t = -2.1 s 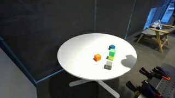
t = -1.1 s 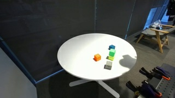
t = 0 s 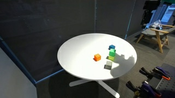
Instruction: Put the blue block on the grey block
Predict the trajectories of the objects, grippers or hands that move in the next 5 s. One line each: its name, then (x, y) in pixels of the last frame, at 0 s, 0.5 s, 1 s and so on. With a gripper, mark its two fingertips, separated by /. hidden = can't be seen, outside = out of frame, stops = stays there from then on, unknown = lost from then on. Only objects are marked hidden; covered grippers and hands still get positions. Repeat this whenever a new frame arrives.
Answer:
gripper: (142, 25)/(143, 29) (133, 29)/(134, 32) (128, 33)/(128, 37) (127, 35)/(125, 38) (128, 35)/(123, 38) (127, 35)/(121, 37) (123, 33)/(117, 35) (122, 34)/(116, 36) (121, 34)/(116, 36) (121, 34)/(115, 36) (120, 35)/(114, 37)

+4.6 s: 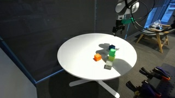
gripper: (121, 34)/(115, 36) (120, 36)/(114, 38) (119, 38)/(114, 40) (118, 40)/(113, 42) (117, 41)/(112, 44) (116, 43)/(112, 45) (116, 44)/(112, 46) (116, 44)/(112, 47) (116, 45)/(112, 47) (115, 46)/(112, 47) (116, 44)/(113, 45)

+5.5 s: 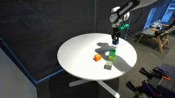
blue block: (115, 42) (116, 39) (115, 38) (113, 39) (113, 40) (114, 40) (115, 40) (116, 40) (116, 40) (116, 40) (114, 41)
gripper: (118, 40)/(115, 42) (119, 36)/(116, 38) (117, 35)/(115, 37) (116, 36)/(114, 38) (115, 38)/(114, 40) (116, 38)/(115, 40) (119, 38)/(116, 40) (120, 38)/(116, 40) (120, 38)/(116, 40) (120, 39)/(116, 40) (117, 39)/(114, 41)

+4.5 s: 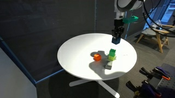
blue block: (116, 41) (114, 41) (115, 43) (116, 44) (116, 45) (115, 50) (114, 54) (114, 55) (113, 56) (112, 57) (112, 59)
gripper: (120, 39)/(116, 40) (117, 39)/(114, 41) (118, 39)/(114, 41) (121, 38)/(118, 40) (120, 43)/(117, 46) (119, 47)/(116, 50) (118, 51)/(115, 54) (117, 53)/(115, 56) (116, 52)/(113, 56) (116, 54)/(113, 57) (114, 55)/(112, 58)

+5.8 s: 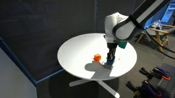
gripper: (114, 57)/(112, 60) (113, 57)/(111, 61) (113, 57)/(111, 61) (114, 56)/(110, 61) (114, 56)/(111, 61) (115, 54)/(111, 59) (116, 49)/(111, 54) (118, 44)/(111, 48) (120, 40)/(113, 44) (124, 36)/(116, 40) (127, 33)/(119, 35)

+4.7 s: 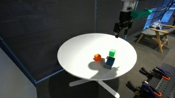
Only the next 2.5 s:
gripper: (126, 34)/(117, 37) (128, 32)/(120, 34) (132, 31)/(124, 32) (134, 27)/(127, 29) (135, 26)/(128, 28) (135, 26)/(128, 28)

